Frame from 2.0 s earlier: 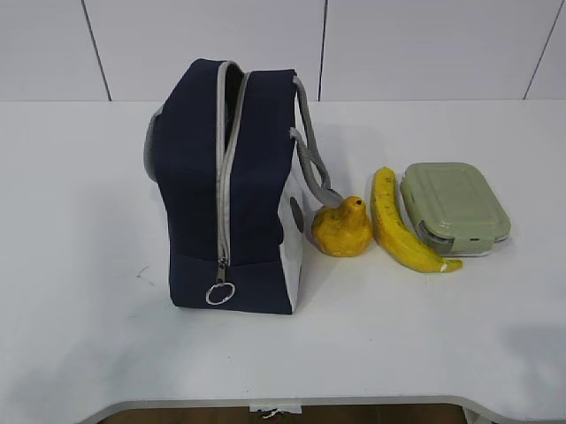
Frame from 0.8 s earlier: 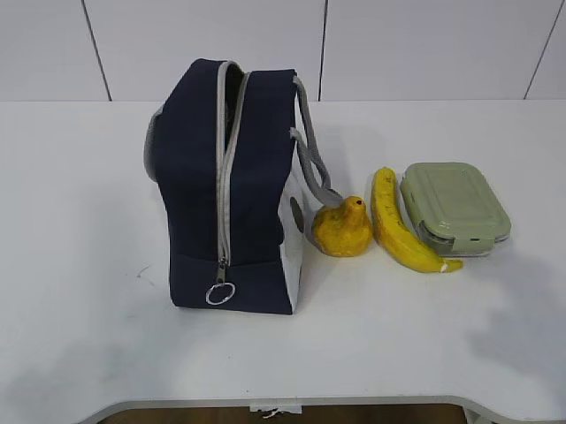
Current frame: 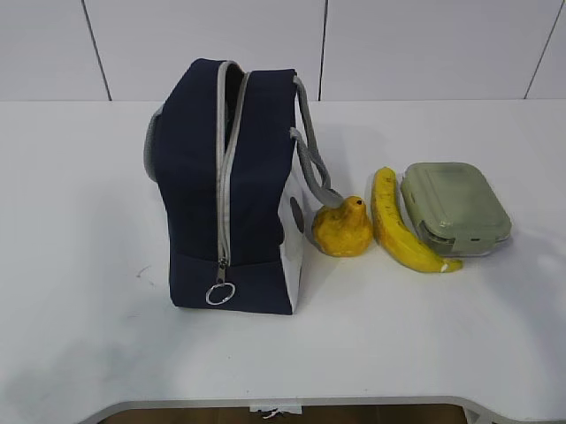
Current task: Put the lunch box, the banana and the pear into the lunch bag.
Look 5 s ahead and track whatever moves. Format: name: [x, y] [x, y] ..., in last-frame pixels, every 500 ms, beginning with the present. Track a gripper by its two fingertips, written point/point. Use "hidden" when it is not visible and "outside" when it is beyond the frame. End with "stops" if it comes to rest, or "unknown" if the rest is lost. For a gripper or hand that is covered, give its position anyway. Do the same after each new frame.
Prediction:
robot's right gripper: outside outside outside [538, 184]/[554, 205] [537, 168]/[552, 190] [529, 168]/[550, 200] [501, 181]/[520, 212] [475, 194]/[493, 222] [461, 190]/[479, 216] [462, 191]/[478, 216] [464, 199]/[479, 220]

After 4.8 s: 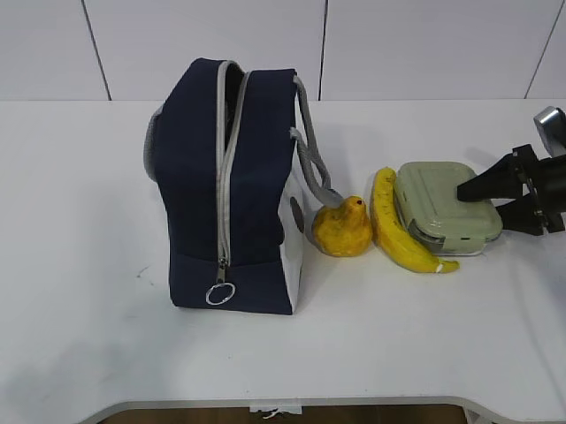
green-lidded lunch box: [448, 208] [444, 207] [444, 206] [450, 203] [462, 177] [471, 128] [466, 78] [391, 63] [338, 52] [309, 48] [275, 53]
robot's left gripper: outside outside outside outside outside outside outside outside/[12, 148] [81, 128]/[106, 110] [135, 139]/[155, 119] [168, 162]/[172, 159]
robot's right gripper: [463, 198]/[480, 222] [465, 200]/[477, 217] [465, 200]/[476, 217] [467, 198]/[479, 216] [483, 169]/[497, 188] [504, 112]/[518, 135] [490, 64]/[505, 90] [414, 47]/[428, 77] [362, 32]/[374, 67] [346, 14]/[358, 52] [303, 24]/[317, 63]

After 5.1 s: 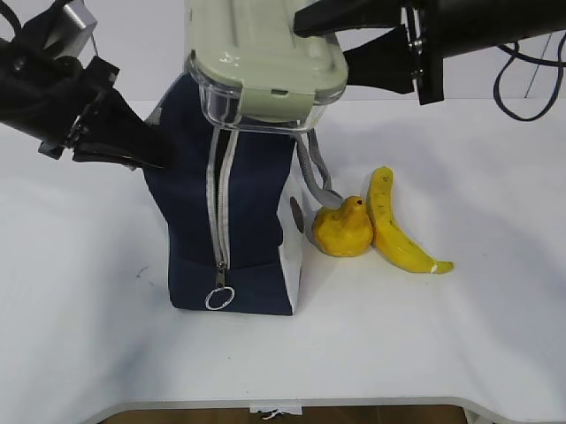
navy lunch bag: [227, 191] [227, 191] [227, 192] [227, 192] [229, 194] [230, 196] [229, 200] [220, 209] [211, 218] [206, 225] [203, 227]
green-lidded lunch box: [266, 58] [261, 64] [252, 71] [242, 78] [262, 104] [277, 129] [246, 135] [238, 158] [231, 181] [225, 194] [210, 211]
robot's left gripper: [169, 161]/[170, 160] [170, 160]/[170, 160] [170, 160]/[170, 160] [170, 160]/[170, 160] [170, 167]/[170, 167] [170, 170]/[170, 170] [173, 164]/[174, 163] [175, 161]/[175, 161] [170, 170]/[170, 170] [141, 202]/[141, 202] [140, 202]/[140, 202]
robot's right gripper: [296, 29]/[311, 67] [292, 46]/[308, 79] [286, 59]/[301, 92] [271, 63]/[286, 94] [299, 129]/[318, 147] [296, 105]/[314, 125] [272, 139]/[290, 159] [242, 135]/[259, 155] [217, 188]/[238, 201] [227, 190]/[248, 201] [220, 193]/[254, 208]

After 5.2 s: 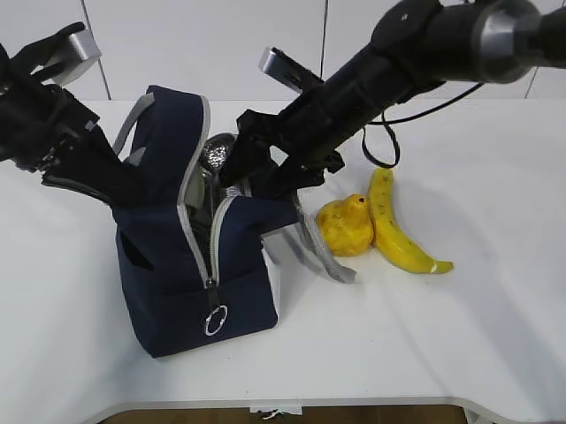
yellow banana: [394, 230] [394, 230] [394, 230] [394, 230] [395, 230] [395, 230] [402, 223] [400, 136] [293, 101] [205, 109] [196, 150]
robot's right gripper: [227, 181]/[263, 193] [266, 140]/[306, 143] [323, 131]/[366, 127] [366, 150]/[409, 146] [373, 186]/[415, 182] [361, 213]/[402, 212] [372, 210]/[392, 209] [374, 115]/[396, 116] [276, 60]/[296, 75] [191, 57]/[209, 79] [172, 94]/[188, 114]

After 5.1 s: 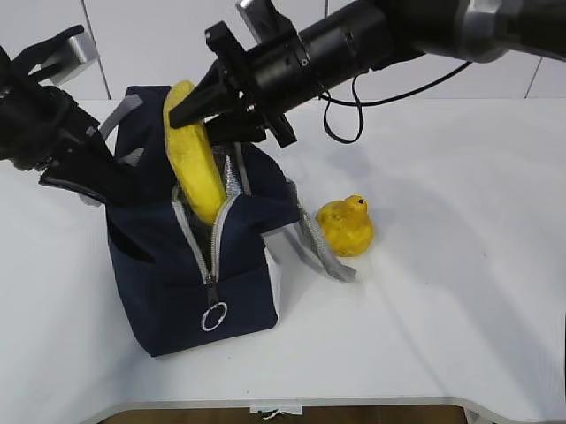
yellow banana: [195, 160] [203, 178] [208, 190] [207, 186] stops
yellow pear: [344, 226] [344, 226] [344, 226] [344, 226] [344, 226] [344, 226] [345, 226] [345, 207] [333, 138] [248, 149] [217, 160]
robot's left gripper: [136, 203]/[136, 203] [143, 198]/[143, 198] [143, 200]/[143, 200] [141, 201]/[141, 201] [141, 202]/[141, 202] [141, 202]/[141, 202] [141, 202]/[141, 202] [141, 202]/[141, 202] [140, 202]/[140, 202] [142, 200]/[142, 200] [149, 191]/[149, 191]
robot's right gripper: [179, 118]/[195, 135] [207, 161]/[225, 172] [203, 161]/[239, 180] [277, 133]/[319, 135] [322, 177]/[365, 172] [335, 214]/[376, 205] [343, 218]/[369, 212] [348, 210]/[366, 206] [349, 123]/[370, 121] [270, 135]/[289, 140] [230, 145]/[246, 152]

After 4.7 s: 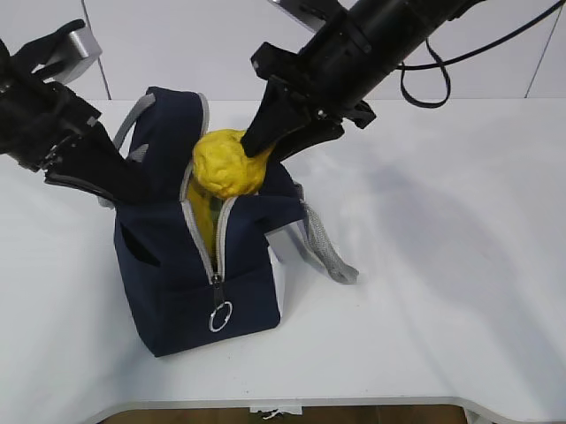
navy lunch bag: [204, 226] [202, 222] [201, 220] [202, 215] [202, 214] [201, 214] [200, 215] [196, 217] [196, 218] [200, 215] [254, 204]
green-lidded lunch box: [206, 228] [204, 227] [204, 226] [203, 224] [202, 229] [201, 233] [200, 235] [197, 237] [197, 237] [200, 236] hidden
yellow banana: [207, 189] [203, 187] [196, 183] [195, 178] [196, 179] [197, 179] [198, 178] [196, 178] [197, 178] [203, 179] [256, 175]
yellow pear: [231, 163] [210, 159] [197, 157] [190, 158] [186, 179] [185, 188] [184, 191] [181, 193] [181, 194] [187, 195] [246, 189]
robot's left gripper: [143, 200]/[143, 200] [148, 186]/[148, 186] [150, 180]/[150, 180] [146, 173]/[146, 173] [143, 176]/[143, 176] [142, 177]/[142, 177] [136, 183]/[136, 183] [127, 190]/[127, 190] [127, 190]/[127, 190] [126, 191]/[126, 191] [189, 152]/[189, 152]
robot's right gripper: [252, 147]/[270, 153] [229, 145]/[246, 152] [211, 146]/[227, 153] [209, 147]/[226, 155] [196, 167]/[230, 184] [212, 164]/[252, 177] [273, 145]/[317, 147] [278, 182]/[322, 186] [264, 214]/[305, 221] [282, 209]/[283, 209] [325, 144]/[326, 144]

